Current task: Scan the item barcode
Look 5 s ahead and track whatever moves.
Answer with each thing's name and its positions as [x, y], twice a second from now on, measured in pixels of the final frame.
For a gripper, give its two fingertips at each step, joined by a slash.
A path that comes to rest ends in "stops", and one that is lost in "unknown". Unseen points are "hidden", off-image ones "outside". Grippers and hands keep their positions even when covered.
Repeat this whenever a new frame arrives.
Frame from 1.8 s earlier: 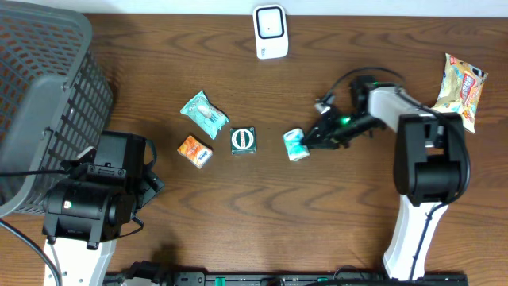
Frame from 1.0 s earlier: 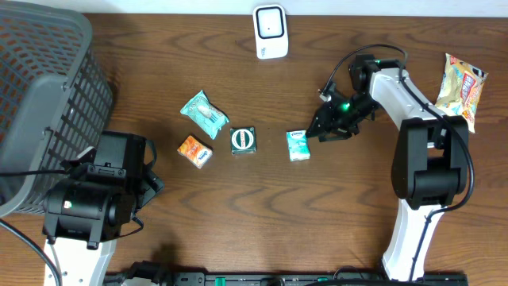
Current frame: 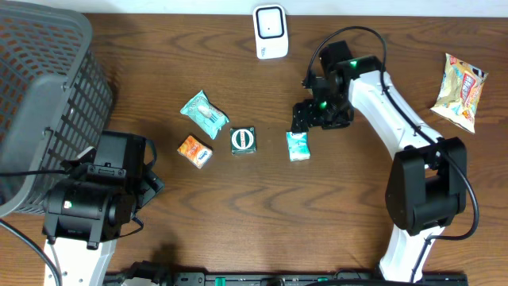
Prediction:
small teal tissue pack: [298, 145] [298, 145] [298, 145] [297, 146] [297, 147] [296, 148] [295, 149] [288, 145] [285, 134] [287, 117] [293, 101]
robot's right gripper: [294, 130]/[320, 127] [293, 138]/[319, 135] [294, 138]/[318, 135] [290, 147]/[307, 146] [292, 151]/[299, 151] [293, 150]/[305, 152] [296, 151]/[301, 152] [294, 153]/[294, 153] [289, 136]/[289, 136] [291, 121]/[291, 121] [298, 103]/[298, 103]

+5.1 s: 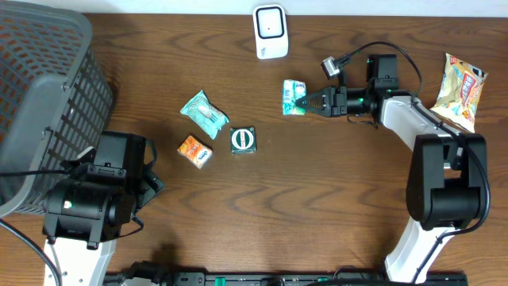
small teal tissue pack: [294, 98] [292, 99] [291, 99] [294, 97] [294, 97] [294, 97] [287, 104] [281, 106] [286, 82] [287, 65] hidden
robot's right gripper: [296, 103]/[296, 103] [290, 106]/[290, 106] [294, 104]/[294, 104] [297, 102]/[297, 102] [297, 102]/[297, 102] [297, 102]/[297, 102] [284, 106]/[284, 106] [285, 122]/[285, 122] [291, 81]/[291, 81] [297, 38]/[297, 38] [283, 5]/[283, 5]

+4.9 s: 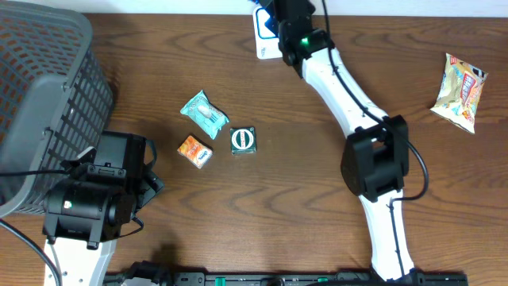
small teal tissue pack: hidden hidden hidden hidden [426, 97] [448, 108] [449, 107] hidden [449, 107] stops
long light teal wipes packet: [205, 114] [205, 114] [205, 114] [205, 114] [205, 114] [205, 114] [205, 114] [205, 114] [205, 114] [210, 114] [233, 117]
dark green square box with white ring: [243, 140] [243, 140] [243, 140] [243, 140] [243, 140] [243, 140] [243, 140] [243, 140] [243, 140] [244, 141] [252, 146]
yellow snack bag: [460, 92] [460, 92] [460, 92] [460, 92] [460, 92] [471, 98] stops
robot's right gripper: [286, 0]/[286, 0] [279, 21]/[279, 21] [301, 15]/[301, 15] [411, 62]/[411, 62] [432, 101]/[432, 101] [446, 103]/[474, 107] [395, 59]/[424, 60] [274, 78]/[296, 67] [204, 107]/[233, 88] [206, 115]/[224, 104] [242, 113]/[242, 113]

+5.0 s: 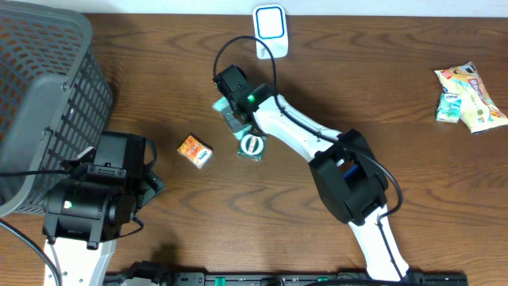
long light teal wipes packet: [233, 117] [279, 131] [308, 138] [313, 137] hidden [313, 137] stops
dark green square box with white ring: [252, 146] [262, 150] [268, 153] [268, 153] [268, 153] [268, 153] [268, 153] [258, 153] [245, 154] [232, 155] [229, 156]
robot's right gripper: [242, 113]/[242, 113] [293, 117]/[293, 117] [306, 144]/[321, 135] [286, 157]/[298, 152] [248, 157]/[260, 152] [249, 160]/[262, 155] [277, 147]/[289, 144] [280, 155]/[282, 154] [234, 155]/[240, 154] [275, 138]/[295, 134] [298, 142]/[326, 131]

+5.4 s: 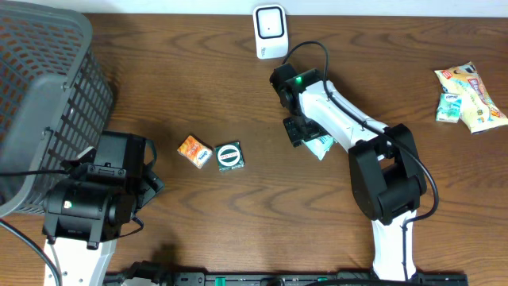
long light teal wipes packet: [313, 137] [313, 137] [296, 139] [278, 139] [284, 148] [290, 156] [290, 156] [290, 156] [294, 153] stops
robot's right gripper: [302, 142]/[320, 134] [310, 141]/[319, 138] [289, 147]/[289, 146] [278, 147]/[278, 147] [292, 155]/[296, 156] [318, 144]/[326, 147] [288, 170]/[292, 169] [276, 171]/[276, 171] [305, 172]/[305, 172] [318, 156]/[319, 156] [302, 174]/[306, 173]

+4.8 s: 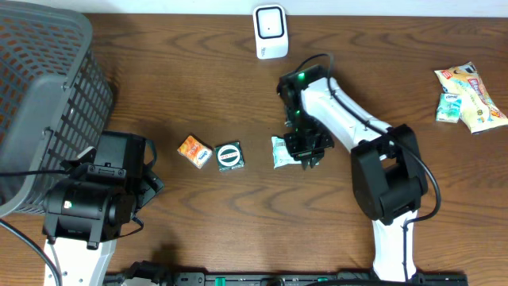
long light teal wipes packet: [294, 153] [291, 152] [284, 141] stops
robot's right gripper: [304, 169]/[308, 168] [305, 165]/[309, 164] [299, 146]/[307, 145] [295, 131]/[316, 130] [290, 114]/[320, 119] [282, 126]/[305, 130] [290, 123]/[312, 131] [292, 123]/[318, 127] [289, 131]/[319, 135] [287, 129]/[318, 132] [286, 128]/[317, 131]

